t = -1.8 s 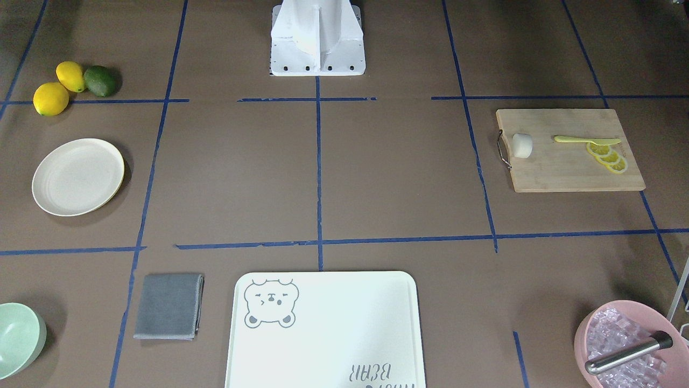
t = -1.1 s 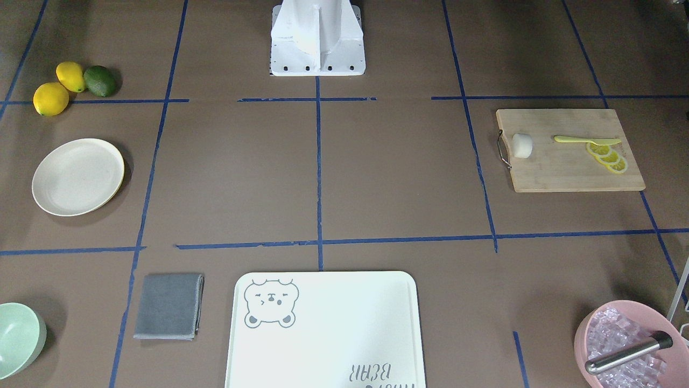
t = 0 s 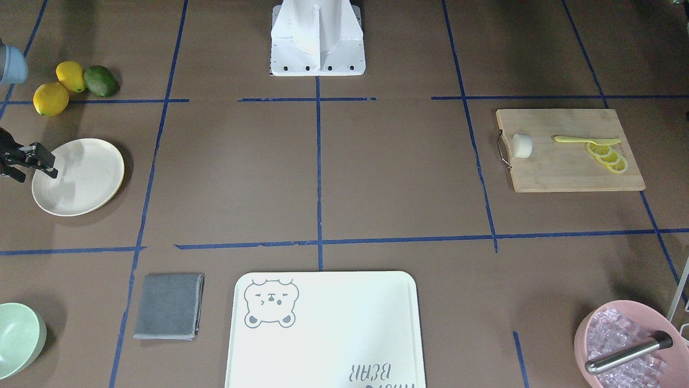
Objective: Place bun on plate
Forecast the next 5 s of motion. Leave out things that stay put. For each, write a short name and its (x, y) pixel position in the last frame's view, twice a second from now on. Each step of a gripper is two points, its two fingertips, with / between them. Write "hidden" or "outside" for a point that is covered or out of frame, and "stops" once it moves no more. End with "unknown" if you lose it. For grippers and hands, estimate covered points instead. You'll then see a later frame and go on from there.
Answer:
round white plate: (79, 177) (121, 180) (164, 183) (208, 185) (260, 182) (311, 180) (325, 179) stops
robot's left gripper: outside outside outside outside/(688, 119) outside/(688, 119) outside/(688, 119) outside/(688, 120) outside/(688, 121) outside outside outside
robot's right gripper: (50, 178)/(26, 181) (51, 185)/(49, 185) (125, 199)/(123, 200) (233, 187)/(232, 187) (280, 183)/(279, 184) (297, 181)/(281, 184) (280, 176)/(242, 178) (187, 180)/(141, 184) (47, 177)/outside outside outside

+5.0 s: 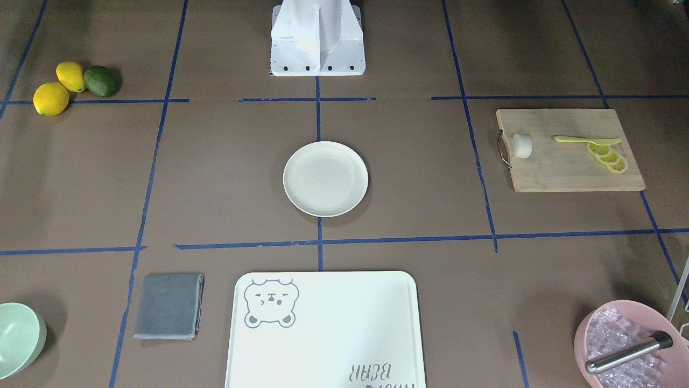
small white bun: (522, 145) (522, 145) (522, 145) (522, 145) (522, 145) (512, 142) (488, 141) (405, 153) (355, 166) (324, 175) (324, 175)
robot's left gripper: outside (685, 151)/(644, 140) (607, 158)/(569, 153) (555, 152)/(520, 147) (538, 150)/(509, 146) (523, 148)/(513, 146) (496, 144)/(487, 142) (408, 154)/(398, 154) (336, 174)/(326, 175) (330, 177)/(315, 179) (340, 171)/(305, 173)

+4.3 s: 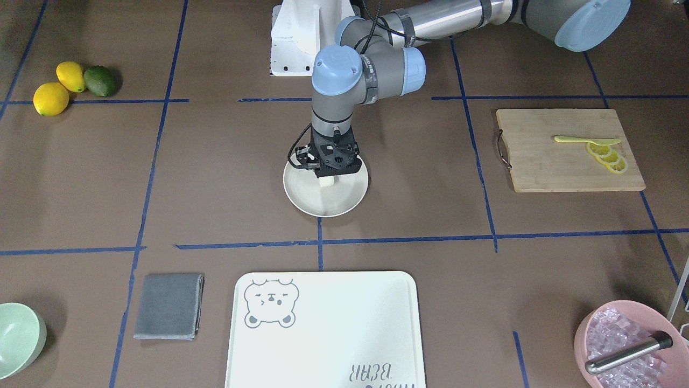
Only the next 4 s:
robot's left gripper: (329, 178)/(318, 179) (336, 174)/(307, 177) (364, 163)/(325, 163) (486, 157)/(445, 149) (664, 164)/(617, 151) outside outside stops

